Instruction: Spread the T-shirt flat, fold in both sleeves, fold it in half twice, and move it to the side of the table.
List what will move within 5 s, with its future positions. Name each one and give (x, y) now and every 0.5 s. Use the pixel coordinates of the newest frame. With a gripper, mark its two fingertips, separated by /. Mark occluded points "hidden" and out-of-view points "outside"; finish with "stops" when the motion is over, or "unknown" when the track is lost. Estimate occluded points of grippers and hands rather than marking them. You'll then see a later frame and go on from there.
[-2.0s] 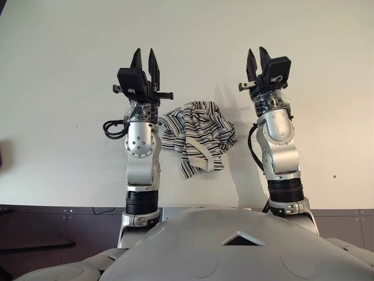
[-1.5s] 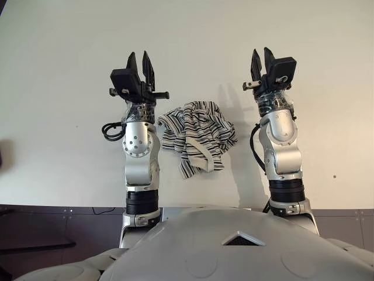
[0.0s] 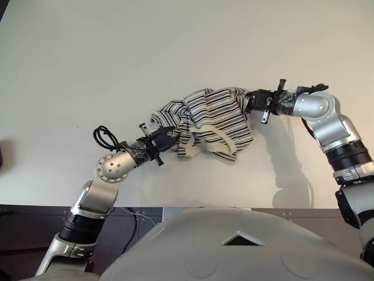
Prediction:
striped T-shirt: (206, 122) (201, 120) (195, 118) (191, 116) (192, 115) (193, 114) (195, 113) (198, 113) (200, 102) (209, 52) (215, 5)
left gripper: (176, 127)/(178, 138) (170, 126)/(172, 136) (164, 124)/(167, 135) (158, 120)/(162, 131) (152, 106)/(157, 117) (149, 97)/(155, 108) (156, 109)/(159, 119) (163, 120)/(164, 130) (156, 97)/(156, 104) (137, 3)/(139, 11) outside
right gripper: (241, 105)/(242, 95) (239, 117)/(240, 108) (237, 130)/(238, 121) (235, 138)/(236, 129) (235, 129)/(235, 124) (236, 122)/(235, 118) (244, 116)/(244, 112) (253, 111)/(253, 105) (255, 107)/(255, 102) outside outside

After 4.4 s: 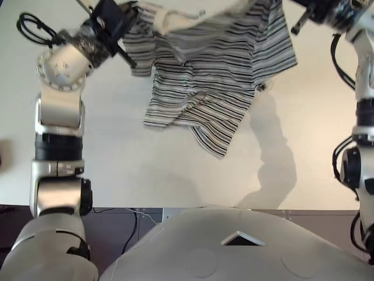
striped T-shirt: (209, 64) (209, 3) (241, 12) (222, 93) (229, 115) (221, 31) (214, 3) (218, 44) (220, 77) (221, 106) (221, 128)
left gripper: (137, 3)/(139, 11) outside outside (159, 85)/(158, 93) (165, 98)/(164, 105) outside outside (161, 71)/(160, 76) (170, 74)/(170, 80) (181, 77)/(183, 84) (209, 87)/(211, 95)
right gripper: outside outside outside (302, 98)/(302, 92) (292, 98)/(290, 93) outside outside (309, 61)/(310, 57) (302, 62)/(305, 55) (293, 63)/(299, 52) (280, 62)/(288, 48)

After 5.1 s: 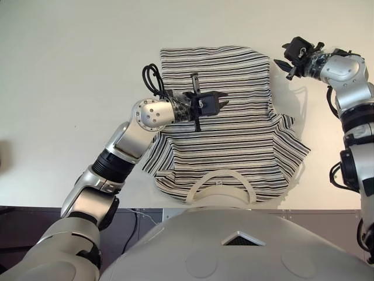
striped T-shirt: (221, 128) (216, 132) (208, 139) (206, 140) (204, 143) (203, 143) (204, 140) (222, 126) (228, 122) (224, 129) (223, 129)
left gripper: (228, 94)/(229, 101) (206, 136)/(206, 142) (195, 145)/(194, 150) (193, 148)/(192, 153) (191, 150)/(189, 156) (190, 152)/(189, 157) (193, 134)/(193, 140) (192, 123)/(192, 129) (179, 128)/(181, 134) (176, 125)/(179, 131) (179, 107)/(182, 113)
right gripper: (273, 60)/(282, 46) (265, 74)/(272, 62) (263, 70)/(271, 59) (251, 64)/(260, 53) (232, 66)/(239, 52) (219, 95)/(223, 82) (238, 87)/(244, 74) (263, 50)/(272, 39) (279, 48)/(291, 35) (276, 100)/(285, 87) (254, 102)/(262, 91)

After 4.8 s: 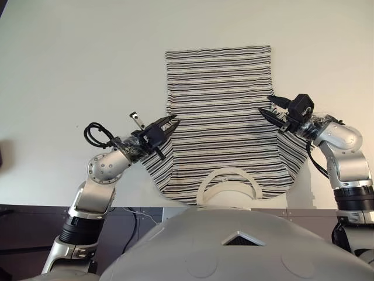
striped T-shirt: (223, 129) (223, 128) (223, 124) (222, 119) (221, 121) (221, 121) (222, 121) stops
left gripper: (177, 115)/(180, 121) (181, 97)/(184, 102) (163, 80)/(168, 85) (146, 63)/(151, 67) (126, 140)/(131, 140) (135, 145)/(141, 146) (144, 135)/(149, 136) (153, 124)/(157, 126) (172, 129)/(174, 131) (185, 136)/(188, 139) (178, 116)/(182, 121)
right gripper: (258, 108)/(266, 97) (248, 92)/(254, 81) (261, 72)/(271, 61) (273, 52)/(287, 41) (313, 68)/(333, 63) (290, 67)/(309, 59) (285, 69)/(303, 61) (280, 71)/(297, 63) (274, 71)/(290, 63) (268, 71)/(284, 63) (262, 79)/(277, 71)

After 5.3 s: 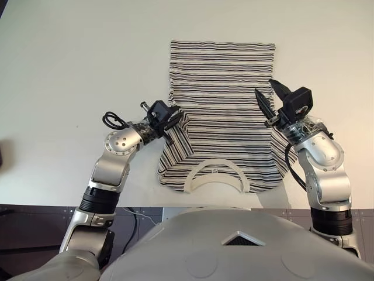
left gripper: (179, 107)/(183, 112) (176, 94)/(181, 99) (180, 107)/(185, 112) (166, 114)/(172, 118) (168, 116)/(174, 120) (170, 118)/(176, 123) (173, 121)/(179, 126) (176, 123)/(182, 128) (175, 140)/(180, 146) (175, 163)/(177, 169) (176, 168)/(176, 179)
right gripper: (255, 88)/(269, 79) (254, 139)/(262, 129) (266, 141)/(274, 134) (297, 145)/(303, 144) (297, 138)/(300, 136) (288, 139)/(292, 138) (273, 141)/(276, 138) (258, 142)/(260, 138) (262, 146)/(265, 143) (270, 143)/(273, 139) (270, 137)/(273, 133)

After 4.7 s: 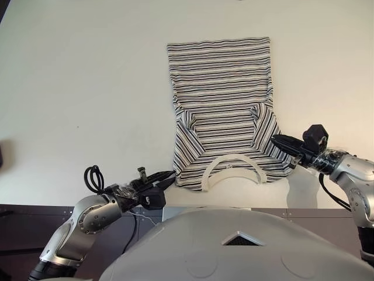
striped T-shirt: (226, 115) (226, 115) (226, 115) (226, 115) (226, 115) (226, 115) (226, 115) (228, 127) (227, 115) (225, 100) (225, 97)
left gripper: (175, 172)/(176, 178) (176, 166)/(176, 180) (180, 170)/(180, 178) (182, 171)/(180, 176) (182, 171)/(180, 176) (182, 171)/(180, 176) (183, 171)/(181, 177) (179, 181)/(178, 186) (169, 122)/(169, 128) (162, 59)/(164, 66) (154, 56)/(159, 61)
right gripper: (271, 139)/(273, 135) (270, 135)/(273, 131) (268, 130)/(271, 126) (289, 138)/(293, 127) (296, 159)/(297, 145) (289, 167)/(286, 154) (284, 163)/(281, 156) (293, 172)/(291, 167) (290, 119)/(290, 112) (280, 67)/(283, 57) (277, 67)/(276, 60)

